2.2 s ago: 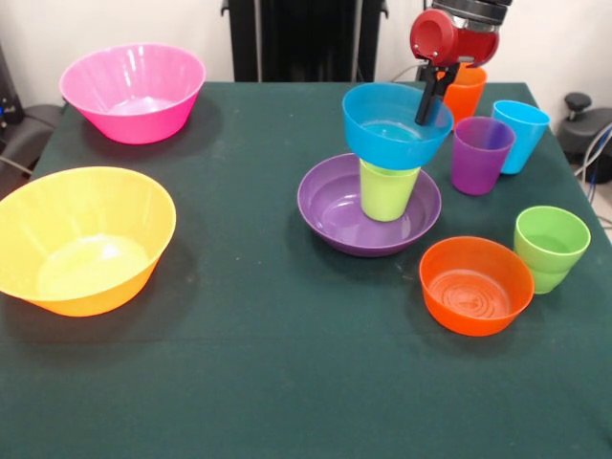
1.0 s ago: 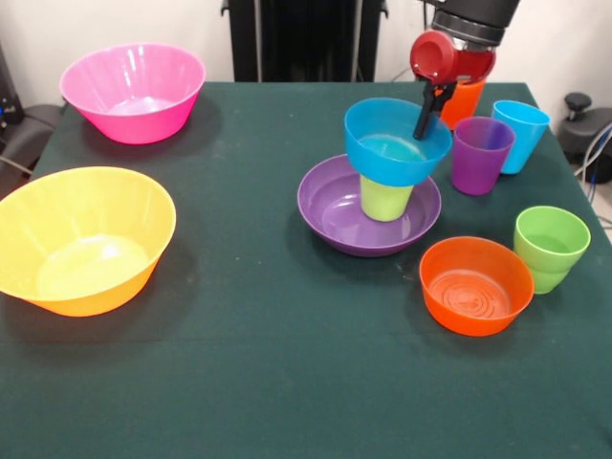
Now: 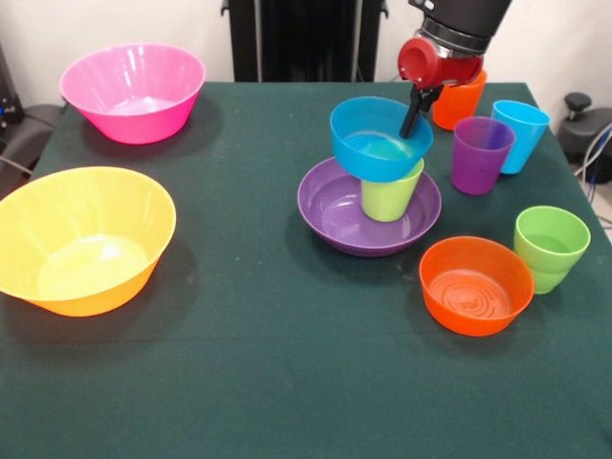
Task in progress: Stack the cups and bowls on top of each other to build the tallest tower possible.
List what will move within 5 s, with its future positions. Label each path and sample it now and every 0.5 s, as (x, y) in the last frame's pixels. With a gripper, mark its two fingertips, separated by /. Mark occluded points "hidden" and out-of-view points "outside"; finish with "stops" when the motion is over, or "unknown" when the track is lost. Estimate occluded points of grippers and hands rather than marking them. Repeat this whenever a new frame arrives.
blue bowl: (381, 139) (381, 139) (390, 137) (399, 134) (405, 132) (405, 133) (401, 134) (395, 136) (392, 138) stops
gripper: (412, 133)/(412, 133) (412, 133)/(412, 133) (419, 131)/(419, 131) (435, 125)/(435, 125) (437, 124)/(437, 124) (435, 125)/(435, 125) (431, 126)/(431, 126) (424, 128)/(424, 128) stops

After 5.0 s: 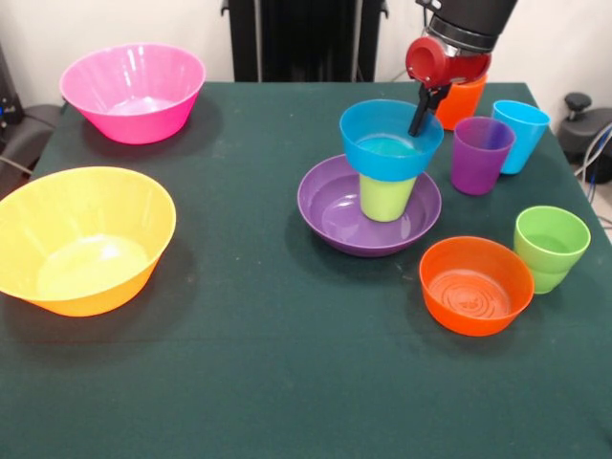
gripper: (421, 131)/(421, 131) (421, 131)/(421, 131) (431, 129)/(412, 133) (431, 129)/(412, 133) (436, 128)/(417, 132) (445, 125)/(427, 129) (438, 103)/(420, 109) (435, 87)/(416, 92) (445, 77)/(426, 82) (467, 57)/(447, 61) (506, 20)/(486, 22)

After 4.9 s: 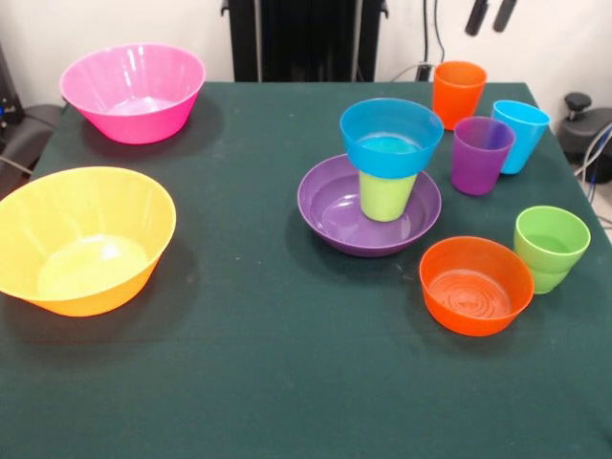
gripper: (498, 28)/(478, 31) (518, 6)/(497, 7) (514, 12)/(494, 13) (501, 26)/(480, 28) (478, 49)/(458, 51) (467, 67)/(448, 69) (459, 76)/(440, 79) (454, 88)/(436, 92) (462, 105)/(445, 109) (473, 114)/(456, 119) (478, 115)/(461, 120)

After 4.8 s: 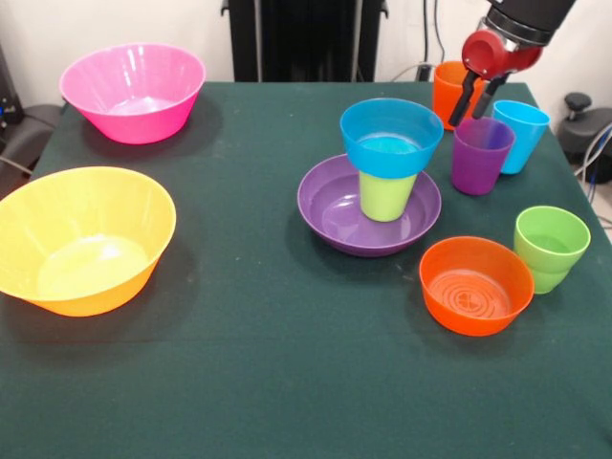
purple cup: (480, 155) (480, 155) (480, 155) (480, 155) (479, 155) (477, 154) (476, 154) (474, 154) (470, 153) (468, 153) (474, 156)
gripper: (477, 115)/(460, 120) (479, 115)/(462, 120) (472, 119)/(456, 123) (460, 127)/(445, 131) (469, 141)/(454, 143) (470, 145)/(455, 146) (472, 145)/(457, 147) (475, 147)/(460, 149) (481, 152)/(466, 155) stops

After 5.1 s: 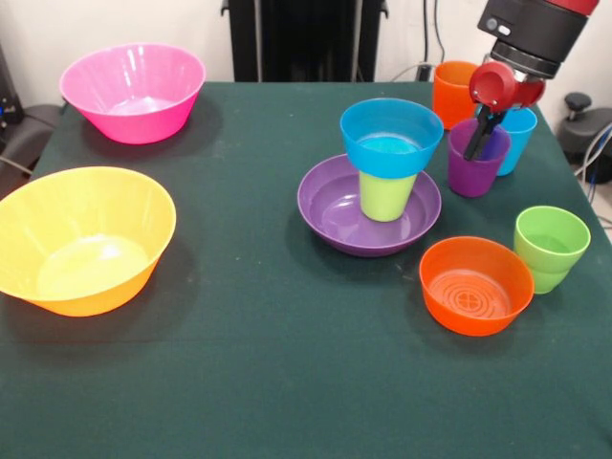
purple cup: (477, 157) (480, 158) (479, 158) (479, 158) (478, 157) (478, 157) (478, 157) (478, 157) (478, 157) (491, 162) (491, 161)

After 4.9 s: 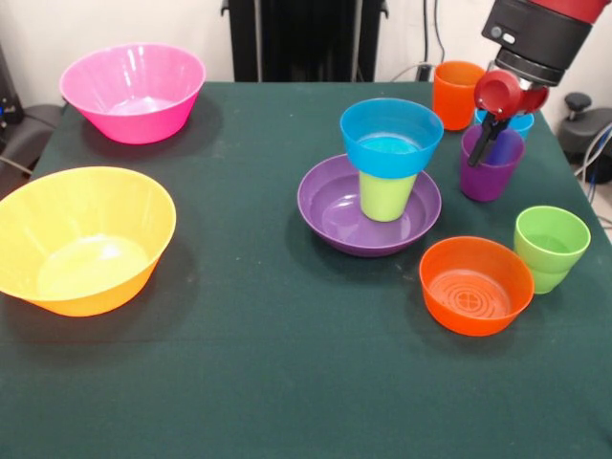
purple cup: (491, 162) (492, 159) (530, 91) (531, 59) (527, 25) (519, 3) hidden hidden hidden hidden hidden
blue cup: (502, 139) (508, 127) (507, 115) (504, 114) stops
gripper: (479, 161)/(479, 161) (496, 131)/(496, 131) (536, 58)/(536, 58) (548, 14)/(548, 14) outside outside outside outside outside outside outside

